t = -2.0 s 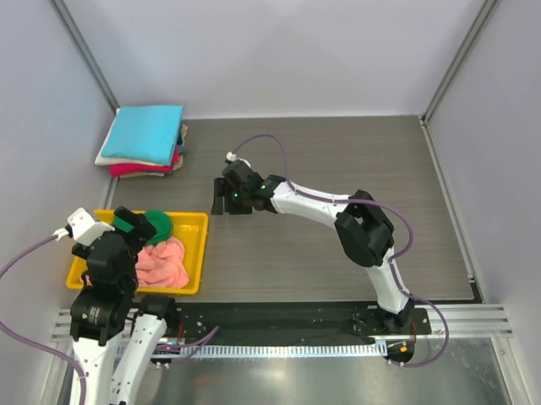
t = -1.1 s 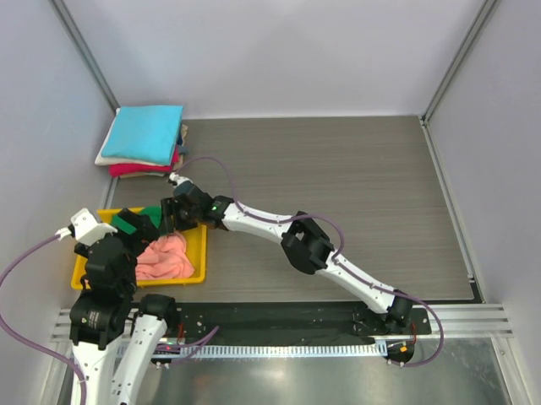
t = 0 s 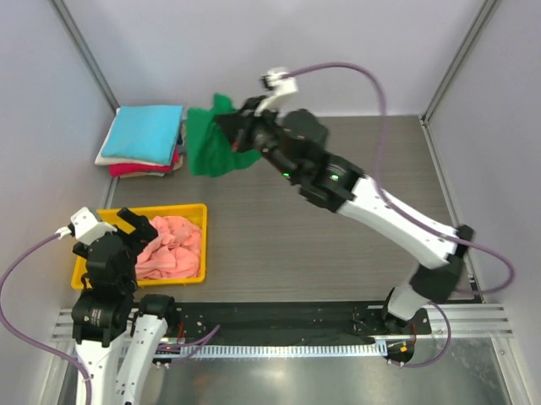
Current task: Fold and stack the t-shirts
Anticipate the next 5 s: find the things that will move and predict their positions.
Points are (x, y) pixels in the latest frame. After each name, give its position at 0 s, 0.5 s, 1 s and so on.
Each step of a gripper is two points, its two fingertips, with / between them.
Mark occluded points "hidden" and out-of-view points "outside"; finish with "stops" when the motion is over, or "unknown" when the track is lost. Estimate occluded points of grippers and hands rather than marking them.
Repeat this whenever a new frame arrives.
green t-shirt: (218, 140) (303, 190) (303, 191) (303, 191) (304, 189) (308, 180) (294, 137) (297, 188) (296, 193) stops
robot's left gripper: (115, 237)/(143, 215) (157, 228)/(182, 212) (147, 259)/(163, 233) (132, 223)/(145, 195) (214, 198)/(242, 188) (267, 180)/(276, 178) (231, 113)/(231, 113) (223, 223)/(247, 212) (219, 180)/(242, 168) (275, 128)/(295, 122) (284, 138)/(297, 130)
robot's right gripper: (215, 120)/(215, 119) (316, 212)/(344, 216) (329, 188)/(355, 197) (350, 202)/(368, 214) (357, 203)/(357, 203) (366, 183)/(366, 183) (416, 120)/(416, 120) (396, 193)/(396, 193) (380, 188)/(396, 199) (370, 197)/(385, 208) (363, 195)/(379, 205)

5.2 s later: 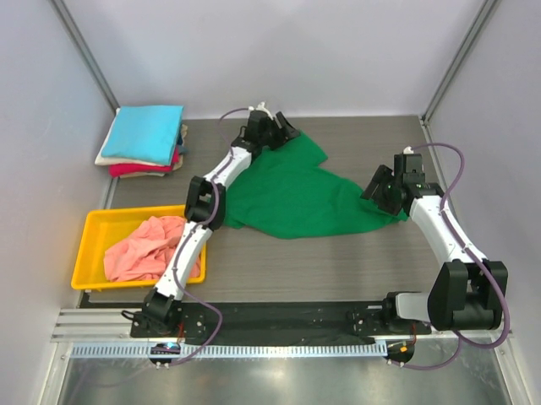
green t-shirt: (296, 193) (288, 189) (278, 187) (285, 198) (286, 198) (285, 198) (284, 198) (278, 174) (293, 188) (309, 215) (303, 216)
robot's left gripper: (289, 141)/(301, 134) (295, 150)/(295, 150) (227, 108)/(227, 108) (237, 176)/(237, 175) (241, 186)/(241, 186) (241, 187)/(241, 187) (238, 182)/(238, 182) (209, 132)/(209, 132) (142, 149)/(142, 149) (201, 49)/(202, 49) (233, 132)/(253, 130)
robot's right gripper: (363, 196)/(379, 206) (372, 195)/(387, 206) (378, 195)/(392, 208) (353, 158)/(367, 169) (323, 152)/(339, 156) (334, 157)/(342, 158) (339, 164)/(339, 164) (380, 112)/(380, 112) (488, 146)/(488, 146) (449, 96)/(449, 96) (389, 148)/(414, 158)

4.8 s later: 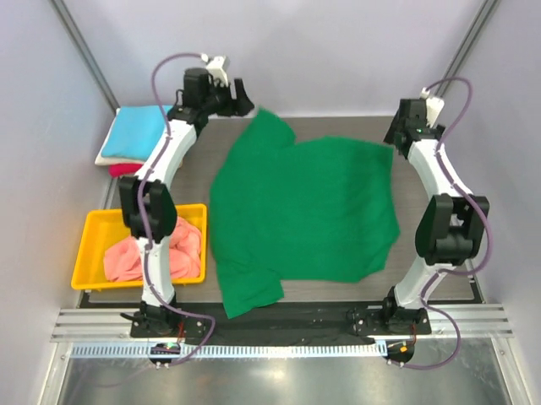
green t-shirt: (300, 211) (308, 226) (309, 226) (310, 218) (311, 199) stops
robot's left gripper: (235, 103)/(254, 104) (221, 148)/(242, 142) (248, 172)/(265, 166) (250, 167)/(266, 159) (233, 147)/(248, 137) (238, 157)/(259, 152) (253, 264)/(275, 269) (261, 292)/(281, 299) (281, 290)/(282, 291) (252, 276)/(252, 276) (253, 272)/(253, 272)
robot's right gripper: (397, 139)/(422, 150) (372, 153)/(395, 165) (357, 184)/(378, 196) (354, 166)/(374, 178) (346, 140)/(364, 151) (350, 139)/(369, 151) (391, 161)/(415, 179) (398, 185)/(420, 206) (397, 190)/(419, 211) (406, 231)/(414, 251) (406, 224)/(409, 233)

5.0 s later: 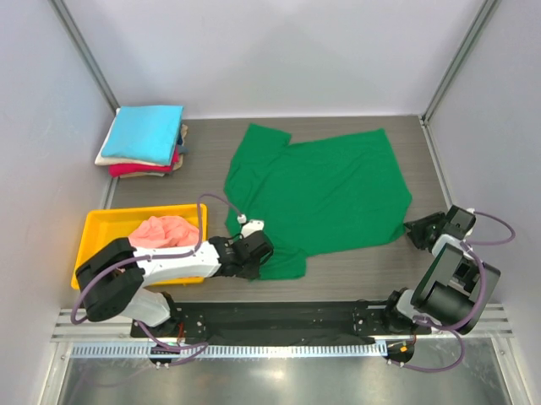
green t-shirt: (314, 197) (314, 197) (314, 194) (314, 189) (314, 184) (313, 181) stops
robot's left gripper: (253, 272)/(253, 272) (259, 267)/(259, 267) (254, 266)/(255, 266) (248, 254)/(248, 254) (246, 209)/(246, 209) (243, 179)/(243, 179) (237, 177)/(238, 177) (226, 166)/(238, 165) (221, 205)/(239, 200) (223, 226)/(241, 220) (231, 221)/(243, 216)
robot's right gripper: (406, 225)/(409, 233) (401, 227)/(402, 230) (400, 231)/(400, 231) (410, 227)/(410, 227) (405, 205)/(405, 205) (404, 191)/(404, 191) (398, 179)/(398, 179) (391, 163)/(401, 171) (400, 187)/(412, 196) (400, 194)/(410, 202) (414, 193)/(421, 200)

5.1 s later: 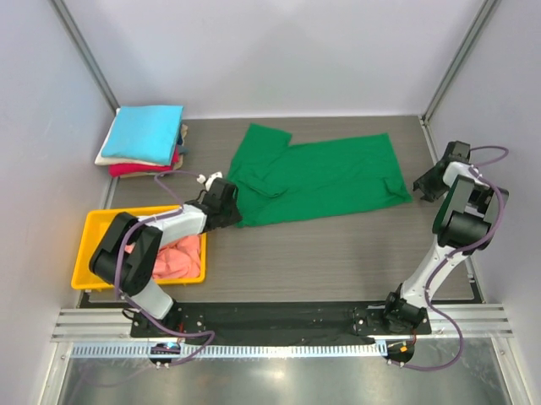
green t-shirt: (314, 178) (309, 179) (309, 180) (309, 180) (309, 180) (309, 180) (308, 180) (306, 181) (307, 188) (309, 199) (309, 201)
robot's left gripper: (234, 219)/(239, 217) (229, 217)/(230, 216) (230, 219)/(230, 219) (230, 218)/(230, 218) (230, 218)/(230, 218) (229, 218)/(230, 218) (229, 218)/(229, 218) (228, 220)/(228, 220) (228, 224)/(228, 224) (213, 223)/(236, 211) (228, 148)/(249, 143)
robot's right gripper: (416, 190)/(422, 197) (405, 193)/(409, 198) (391, 184)/(397, 190) (390, 186)/(397, 192) (392, 181)/(392, 181) (396, 174)/(409, 184) (398, 198)/(412, 212) (393, 200)/(399, 207) (408, 223)/(408, 223) (412, 204)/(424, 226) (378, 170)/(395, 187)

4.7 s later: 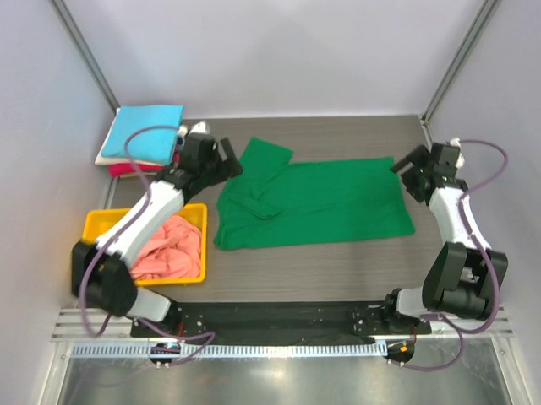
green t-shirt: (309, 201) (309, 201) (309, 201) (309, 201) (309, 200) (309, 200) (309, 201) (309, 201) (310, 203) (314, 210) (313, 218)
robot's left gripper: (217, 178)/(241, 168) (232, 134)/(250, 128) (252, 138)/(263, 132) (262, 141)/(262, 141) (256, 134)/(256, 133) (254, 132)/(254, 132) (254, 131)/(254, 131) (253, 136)/(253, 136) (242, 150)/(242, 150) (234, 179)/(234, 179) (224, 204)/(225, 204)
robot's right gripper: (393, 170)/(408, 189) (376, 177)/(394, 193) (375, 181)/(395, 197) (374, 186)/(394, 201) (375, 166)/(394, 180) (385, 151)/(399, 159) (387, 157)/(396, 162) (390, 158)/(390, 158) (388, 163)/(388, 163) (399, 179)/(399, 179) (405, 186)/(405, 186)

